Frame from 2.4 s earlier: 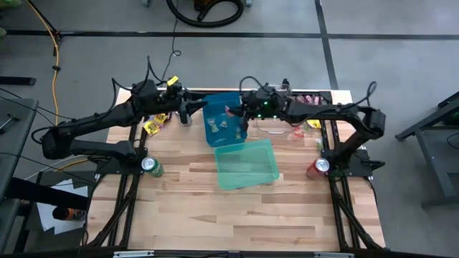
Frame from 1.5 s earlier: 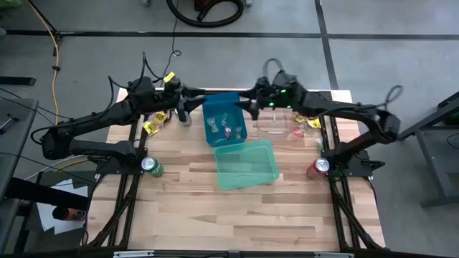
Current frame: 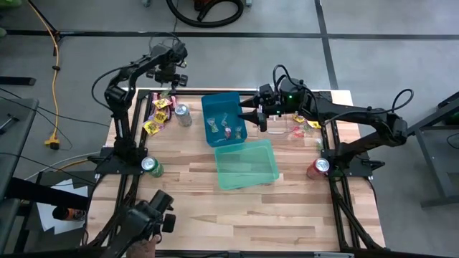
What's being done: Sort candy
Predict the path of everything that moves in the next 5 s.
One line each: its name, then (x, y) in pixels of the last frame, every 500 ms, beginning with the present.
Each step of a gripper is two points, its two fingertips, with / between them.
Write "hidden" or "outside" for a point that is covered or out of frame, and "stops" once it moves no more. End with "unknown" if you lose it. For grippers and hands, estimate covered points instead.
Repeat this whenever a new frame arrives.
pale green wrapped candy: (164, 94) (164, 94) (164, 94) hidden (212, 92) (217, 104) (220, 114) (223, 123) (220, 135) stops
robot's left gripper: (163, 86)/(170, 87) (163, 90)/(170, 92) (164, 92)/(169, 94) (170, 82)/(170, 82) (204, 65)/(204, 65) (216, 110)/(216, 110) (219, 113)/(219, 113) (216, 109)/(218, 113) (216, 90)/(218, 97) (215, 90)/(217, 97) (216, 97)/(218, 104)
robot's right gripper: (238, 115)/(239, 106) (238, 114)/(240, 104) (238, 112)/(241, 103) (238, 112)/(241, 103) (238, 111)/(240, 102) (238, 113)/(240, 103) (237, 112)/(239, 102) (237, 112)/(239, 102) (246, 97)/(250, 88) (280, 79)/(293, 77) (302, 99)/(313, 103)

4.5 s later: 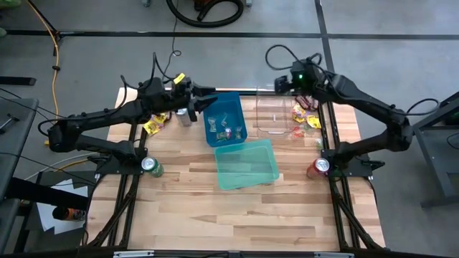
green wrapped candy: (304, 127) (304, 127) (304, 127) (304, 127) (304, 127) (303, 128) hidden hidden (269, 97) (239, 109) (232, 112)
robot's right gripper: (280, 79)/(293, 77) (302, 99)/(313, 103) (305, 115)/(312, 123) (305, 122)/(311, 131) (305, 126)/(311, 135) (310, 131)/(310, 132) (308, 122)/(308, 122) (306, 97)/(306, 97) (267, 97)/(267, 97) (238, 108)/(238, 108) (231, 113)/(234, 110)

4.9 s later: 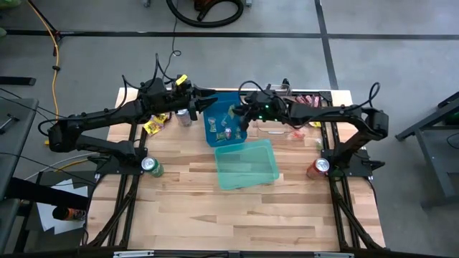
red wrapped candy: (296, 130) (296, 130) (296, 130) (296, 130) (296, 130) (296, 130) (296, 130) (297, 128) (298, 122) (302, 100) (275, 87)
robot's right gripper: (232, 111)/(234, 109) (231, 115)/(235, 108) (255, 113)/(259, 104) (269, 108)/(275, 100) (305, 117)/(316, 117) (303, 121)/(311, 128) (301, 124)/(305, 132) (301, 128)/(303, 132) (303, 126)/(303, 126) (309, 100)/(309, 100) (279, 83)/(279, 83)

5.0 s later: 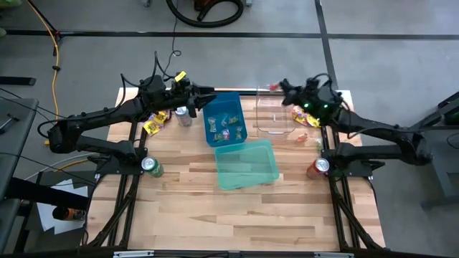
red wrapped candy: (275, 87) (246, 111) (234, 114) (235, 114) (232, 122) (229, 128) stops
silver can: (184, 115) (184, 115) (184, 115) (184, 115) (184, 115) (184, 115) (184, 115) (183, 122) (182, 129) (181, 134) (181, 134)
robot's left gripper: (214, 89)/(216, 95) (213, 88)/(216, 94) (214, 88)/(216, 94) (214, 88)/(216, 94) (214, 88)/(216, 94) (206, 81)/(211, 82) (177, 90)/(184, 90) (180, 101)/(180, 101) (184, 111)/(184, 111) (189, 125)/(189, 125) (176, 101)/(176, 101)
robot's right gripper: (279, 83)/(279, 83) (246, 109)/(246, 109) (236, 106)/(236, 106) (236, 106)/(236, 105) (232, 106)/(238, 99) (249, 100)/(255, 93) (252, 103)/(258, 97) (252, 104)/(258, 97) stops

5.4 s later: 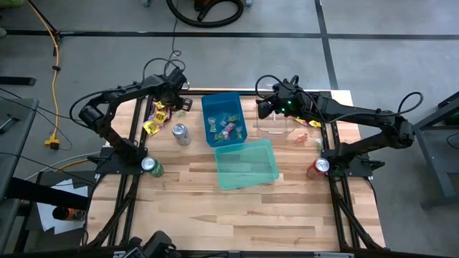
pale clear-wrapped candy: (181, 112) (181, 112) hidden hidden hidden (223, 98) (222, 108) (224, 123) (220, 117) stops
robot's left gripper: (174, 107)/(179, 108) (176, 109)/(183, 111) (179, 114)/(185, 117) (188, 87)/(189, 87) (219, 96)/(219, 96) (221, 96)/(221, 96) (220, 97)/(222, 98) (213, 83)/(218, 88) (203, 82)/(207, 87) (206, 87)/(210, 92) (206, 87)/(210, 92)
robot's right gripper: (256, 101)/(264, 97) (258, 96)/(267, 95) (259, 96)/(267, 95) (260, 102)/(268, 99) (266, 96)/(273, 90) (270, 98)/(277, 92) (270, 97)/(277, 92) (283, 89)/(292, 87) (315, 110)/(326, 113) (301, 123)/(307, 130) (302, 130)/(307, 138)

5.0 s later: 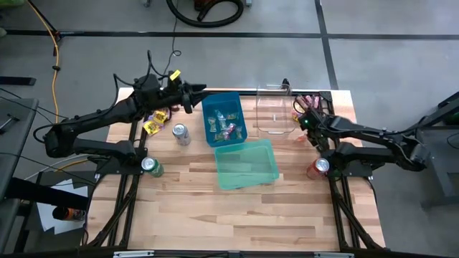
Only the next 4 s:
orange-pink wrapped candy: (302, 138) (302, 138) hidden hidden (257, 102) (255, 102) (245, 110) (229, 125) (232, 128)
robot's right gripper: (302, 130)/(307, 138) (304, 136)/(308, 142) (307, 129)/(307, 129) (306, 80)/(306, 80) (263, 95)/(263, 95) (256, 99)/(256, 99) (236, 108)/(236, 108) (225, 123)/(227, 120) (234, 119)/(239, 111)

